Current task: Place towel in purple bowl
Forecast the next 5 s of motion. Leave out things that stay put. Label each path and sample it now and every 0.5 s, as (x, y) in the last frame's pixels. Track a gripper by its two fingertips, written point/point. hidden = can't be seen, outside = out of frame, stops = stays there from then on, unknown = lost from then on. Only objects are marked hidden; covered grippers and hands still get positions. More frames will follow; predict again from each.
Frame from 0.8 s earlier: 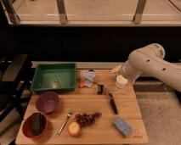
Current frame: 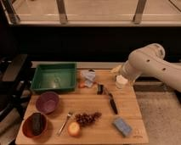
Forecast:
light blue-gray towel: (89, 78) (89, 78) (89, 78) (89, 78) (89, 78) (89, 78) (89, 78) (89, 78) (88, 78) (86, 78) (84, 76)
robot's right gripper: (113, 73)/(132, 84) (113, 73)/(132, 84) (113, 73)/(132, 84) (113, 73)/(132, 84) (99, 72)/(116, 81) (82, 72)/(99, 81) (83, 72)/(99, 80) (84, 69)/(97, 79) (84, 71)/(96, 81) (84, 75)/(91, 81) (87, 77)/(88, 78)

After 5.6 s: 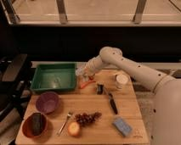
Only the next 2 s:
light blue-gray towel: (82, 73) (73, 74) (67, 75) (59, 79) (49, 83)
robot's right gripper: (85, 73)/(86, 74) (73, 75)/(74, 75) (73, 75)/(74, 76) (65, 78)/(67, 79) (44, 85)/(56, 90)

